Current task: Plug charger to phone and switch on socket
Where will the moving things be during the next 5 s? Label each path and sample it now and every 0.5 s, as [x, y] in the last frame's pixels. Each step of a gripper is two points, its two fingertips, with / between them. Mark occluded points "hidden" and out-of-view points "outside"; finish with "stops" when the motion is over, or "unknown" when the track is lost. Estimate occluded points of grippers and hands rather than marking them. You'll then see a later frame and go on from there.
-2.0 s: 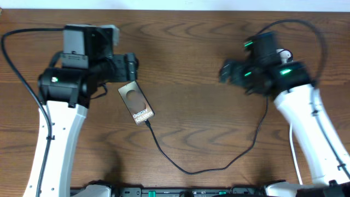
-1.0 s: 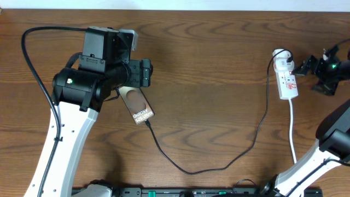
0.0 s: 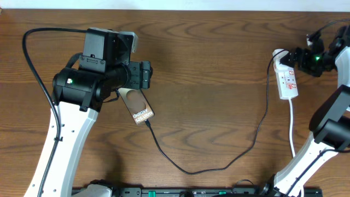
robot's left gripper: [126, 68]/[152, 71] [126, 68]/[152, 71] [126, 68]/[152, 71] [126, 68]/[152, 71] [126, 69]/[152, 72] [126, 69]/[152, 72] [126, 69]/[152, 72] [126, 69]/[152, 72] [121, 75]/[148, 78] [110, 84]/[136, 87] [90, 88]/[119, 93]
robot's right gripper: [282, 62]/[299, 69] [276, 66]/[292, 73] [275, 65]/[292, 73] [273, 65]/[290, 72] [273, 65]/[291, 74] [311, 56]/[333, 69] [323, 37]/outside stops

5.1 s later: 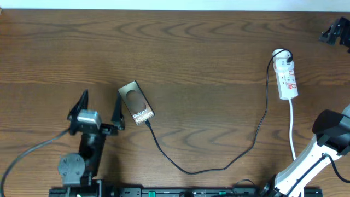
robot's left gripper: [90, 92]/[119, 97] [94, 105]/[121, 109] [98, 110]/[123, 114] stops
robot's right gripper: [323, 38]/outside [323, 38]/outside [323, 38]/outside [323, 38]/outside [323, 38]/outside [323, 38]/outside [308, 63]/[334, 77] [278, 81]/[310, 85] [266, 47]/[308, 35] [259, 85]/[300, 74] [250, 109]/[287, 102]

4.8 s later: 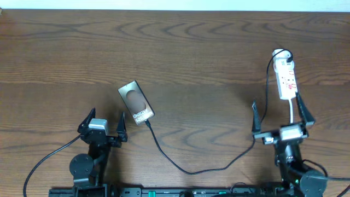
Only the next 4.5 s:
robot's right gripper: [255, 103]/[294, 95] [246, 112]/[278, 103] [245, 116]/[275, 108] [257, 113]/[289, 110] [259, 113]/[290, 110] [259, 113]/[290, 110] [256, 113]/[287, 110] stops

